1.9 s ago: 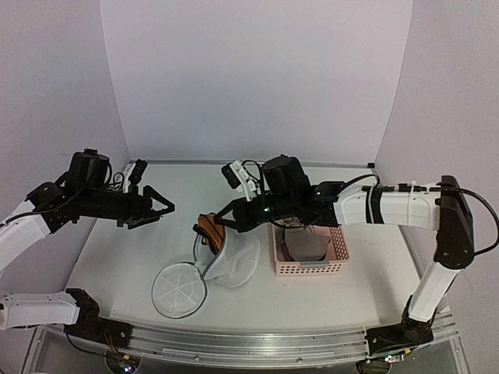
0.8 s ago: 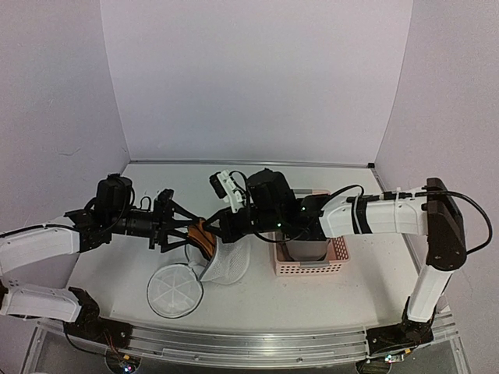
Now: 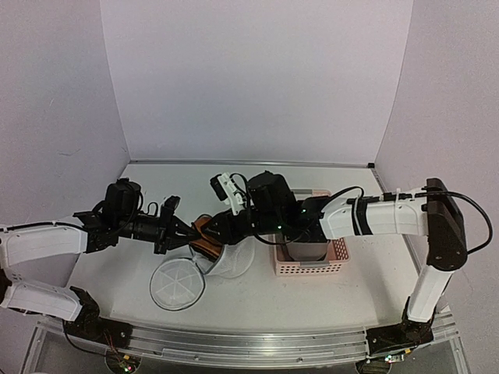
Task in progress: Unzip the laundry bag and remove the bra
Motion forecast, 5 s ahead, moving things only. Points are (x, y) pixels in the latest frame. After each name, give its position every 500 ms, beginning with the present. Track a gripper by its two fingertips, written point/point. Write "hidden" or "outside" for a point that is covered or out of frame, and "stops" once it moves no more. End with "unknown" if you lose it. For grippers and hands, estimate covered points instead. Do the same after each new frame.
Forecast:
orange bra with black straps: (207, 238) (206, 239) (206, 240) (206, 241) (203, 219) (191, 190) (163, 165) (161, 162) (177, 152) (207, 153) (267, 175)
white mesh laundry bag: (203, 263) (201, 263) (197, 264) (194, 266) (195, 269) (195, 271) (193, 266) (190, 251) stops
robot's left gripper: (200, 237)/(200, 236) (199, 237)/(199, 236) (199, 239)/(199, 238) (199, 239)/(199, 238) (196, 218)/(197, 218) (175, 166)/(176, 166) (147, 136)/(147, 136) (145, 137)/(146, 136) (151, 130)/(151, 130) (183, 120)/(183, 120) (255, 148)/(255, 148)
robot's right gripper: (202, 230)/(209, 227) (218, 222)/(231, 217) (219, 232)/(232, 228) (219, 237)/(224, 235) (232, 243)/(233, 243) (238, 249)/(238, 249) (229, 239)/(229, 239) (211, 213)/(222, 213) (219, 190)/(242, 190) (260, 202)/(282, 195) (321, 189)/(343, 185)

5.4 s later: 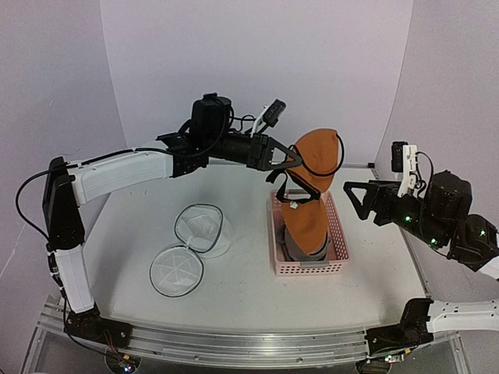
orange bra with black straps: (310, 189) (313, 198) (306, 203) (301, 207) (309, 211) (313, 225) (310, 225) stops
robot's left gripper: (301, 161)/(301, 161) (308, 182)/(308, 182) (294, 183)/(295, 183) (286, 197)/(289, 198) (302, 199)/(304, 202) (294, 212)/(300, 222) (278, 201)/(287, 214) (250, 208)/(263, 219) (190, 192)/(209, 195) (148, 217)/(171, 213) (147, 252)/(166, 247)
robot's right gripper: (346, 185)/(369, 184) (353, 191)/(377, 190) (351, 195)/(376, 193) (350, 196)/(375, 194) (348, 199)/(373, 197) (347, 200)/(372, 198) (334, 210)/(364, 207) (314, 212)/(337, 208) (274, 207)/(295, 203) (222, 222)/(244, 215) (203, 260)/(225, 249)

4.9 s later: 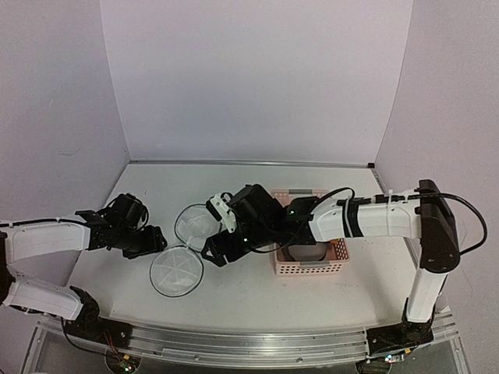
white mesh laundry bag: (191, 250) (192, 250) (196, 251) (202, 252) (205, 252) (204, 254) (202, 258) (203, 253) (202, 244) (200, 239) (197, 237)
robot's left gripper: (146, 248)/(165, 243) (155, 256)/(171, 251) (166, 262)/(178, 257) (174, 272)/(183, 267) (179, 274)/(187, 269) (181, 275)/(188, 270) (180, 282)/(182, 280) (181, 269)/(182, 269) (181, 255)/(181, 255) (179, 249)/(179, 248) (178, 246)/(178, 246)
robot's right gripper: (203, 255)/(225, 244) (199, 282)/(220, 271) (203, 284)/(225, 274) (214, 285)/(236, 276) (217, 282)/(239, 278) (212, 282)/(231, 280) (213, 285)/(229, 283) (219, 282)/(236, 277) (214, 304)/(223, 275) (206, 298)/(213, 265) (200, 283)/(205, 262)

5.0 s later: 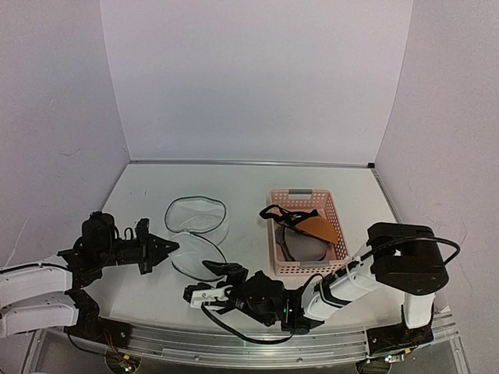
white mesh laundry bag: (197, 237) (197, 234) (197, 233) (191, 222) (189, 232) (187, 244) (188, 250) (191, 251) (192, 253) (194, 256) (197, 257)
robot's left gripper: (177, 246)/(178, 245) (177, 246)/(177, 244) (168, 240)/(172, 226) (142, 221)/(152, 211) (136, 223)/(148, 215) (140, 227)/(153, 221) (145, 225)/(158, 220) (158, 235)/(169, 231) (172, 244)/(183, 241) (191, 253)/(202, 252) (200, 262)/(204, 262)
robot's right gripper: (200, 282)/(205, 262) (203, 267)/(203, 266) (205, 263)/(205, 263) (198, 211)/(198, 211) (196, 214)/(196, 214) (191, 228)/(191, 227) (199, 242)/(199, 242) (196, 235)/(197, 235) (202, 243)/(203, 243) (207, 256)/(208, 256) (207, 255)/(209, 257)

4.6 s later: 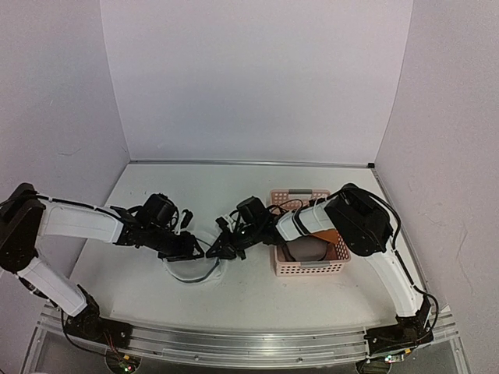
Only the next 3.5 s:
robot's left gripper: (193, 256)/(203, 255) (202, 261)/(205, 261) (204, 260)/(205, 260) (202, 260)/(206, 259) (194, 246)/(206, 246) (179, 197)/(206, 193) (123, 179)/(147, 167) (110, 205)/(132, 193)
robot's right gripper: (208, 257)/(208, 257) (207, 254)/(211, 256) (211, 244)/(219, 247) (219, 214)/(234, 216) (244, 214)/(271, 210) (295, 190)/(327, 188) (364, 185)/(393, 194) (373, 208)/(400, 218)

